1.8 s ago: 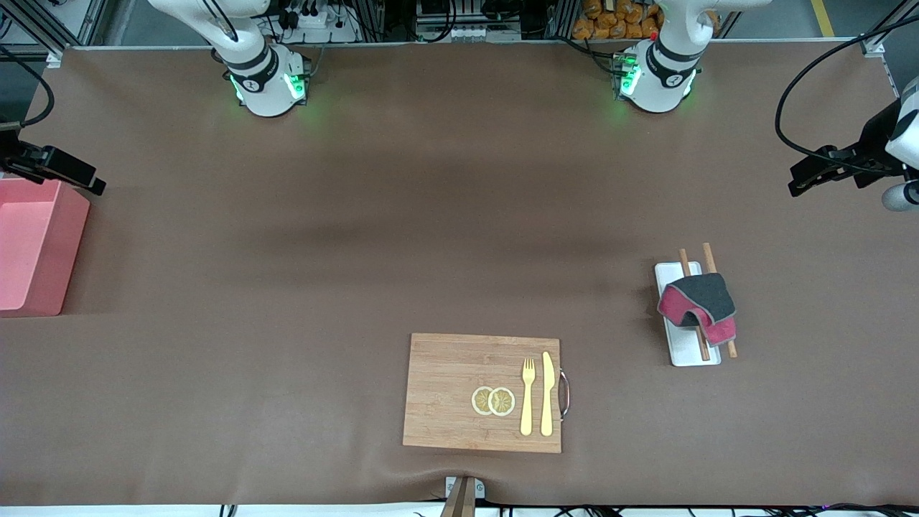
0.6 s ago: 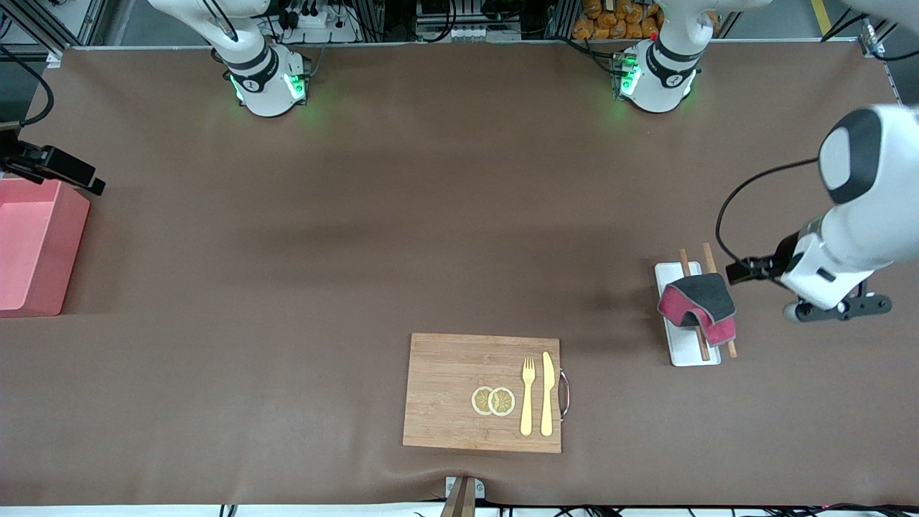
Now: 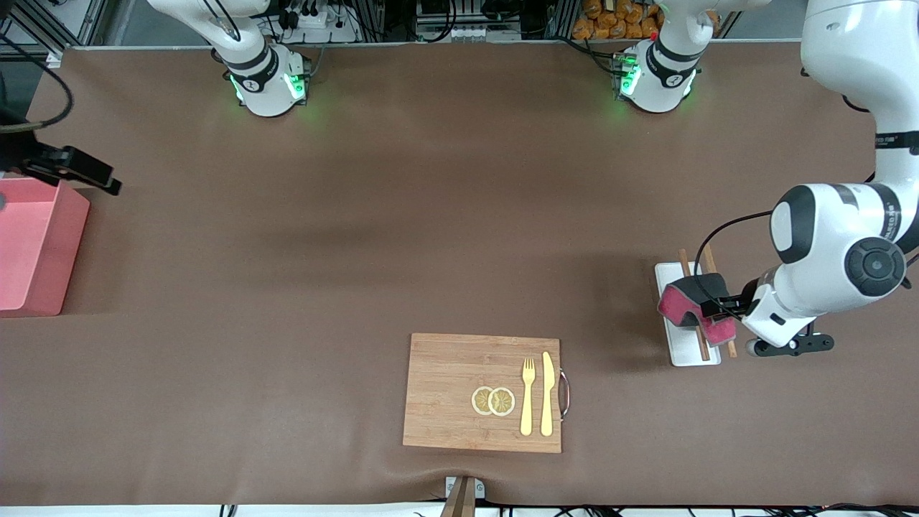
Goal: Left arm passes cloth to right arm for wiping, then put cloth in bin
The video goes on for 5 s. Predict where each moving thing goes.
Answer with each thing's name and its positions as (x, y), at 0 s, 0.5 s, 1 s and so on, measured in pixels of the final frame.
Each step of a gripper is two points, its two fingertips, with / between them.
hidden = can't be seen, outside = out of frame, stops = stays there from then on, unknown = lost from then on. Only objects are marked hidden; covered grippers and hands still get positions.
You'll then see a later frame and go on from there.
pink and grey cloth: (698, 306) (698, 306) (698, 306) (700, 307) (682, 307) (623, 297) (482, 268) (392, 253) (362, 247) (360, 246) (354, 257)
robot's left gripper: (709, 313)/(753, 309) (709, 313)/(745, 309) (715, 313)/(734, 310) (724, 313)/(728, 313) (721, 318)/(725, 318) (635, 297)/(639, 298) (478, 260)/(481, 260) (386, 249)/(389, 248) (361, 249)/(364, 248) stops
robot's right gripper: (62, 182)/(117, 190) (152, 208)/(206, 207) (198, 232)/(246, 230) (206, 229)/(252, 226) (209, 227)/(255, 224) (232, 231)/(271, 236) (286, 254)/(313, 277) (339, 249)/(362, 283) (342, 257)/(363, 291) (353, 257)/(365, 271) (356, 265)/(356, 265)

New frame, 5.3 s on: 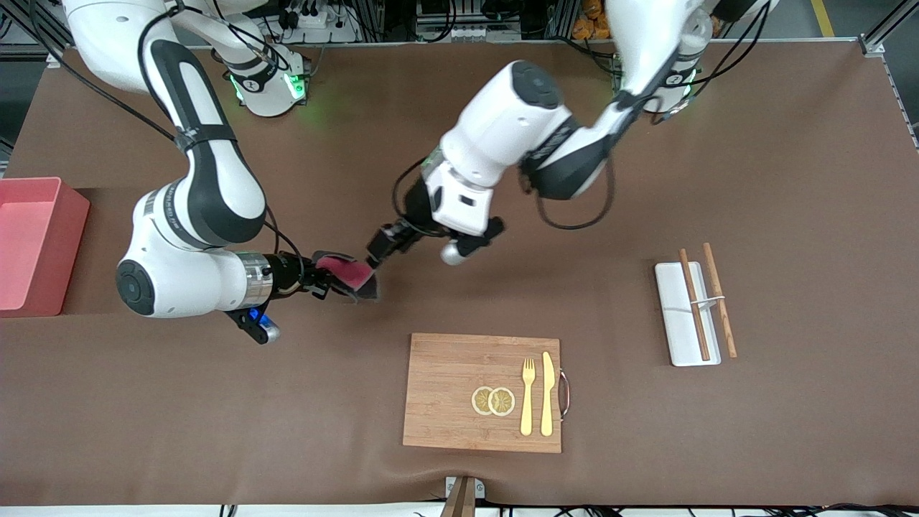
pink and grey cloth: (346, 276) (299, 300) (212, 303) (108, 285) (60, 270) (113, 280) (187, 291) (266, 291) (289, 277) (205, 236) (98, 213)
robot's left gripper: (373, 264)/(398, 250) (490, 256)/(533, 235) (648, 239)/(700, 230) (739, 232)/(797, 230) (771, 201)/(831, 197) (772, 200)/(833, 196) (774, 195)/(835, 192) (771, 190)/(831, 187) (773, 180)/(834, 176) stops
robot's right gripper: (334, 271)/(335, 272) (279, 315)/(279, 315) (174, 315)/(175, 315) (65, 292)/(66, 292) (14, 271)/(15, 271) (97, 291)/(98, 291) (183, 305)/(184, 305) (276, 301)/(277, 301) (292, 277)/(293, 277) (194, 233)/(194, 233) (80, 209)/(81, 209)

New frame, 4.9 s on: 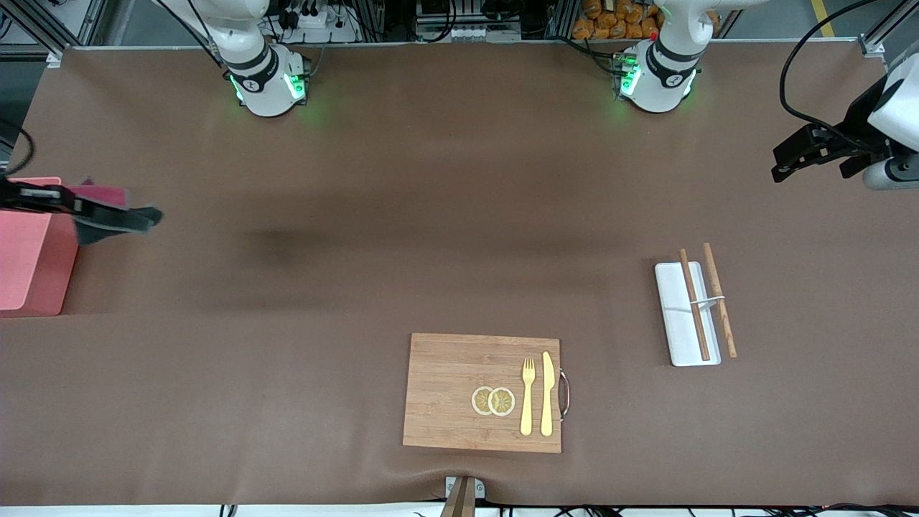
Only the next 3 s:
pink and grey cloth: (108, 214) (52, 205) hidden (14, 263) stops
robot's right gripper: (91, 210)/(92, 210) outside outside outside outside (11, 232)/(70, 224) (65, 181)/(123, 182)

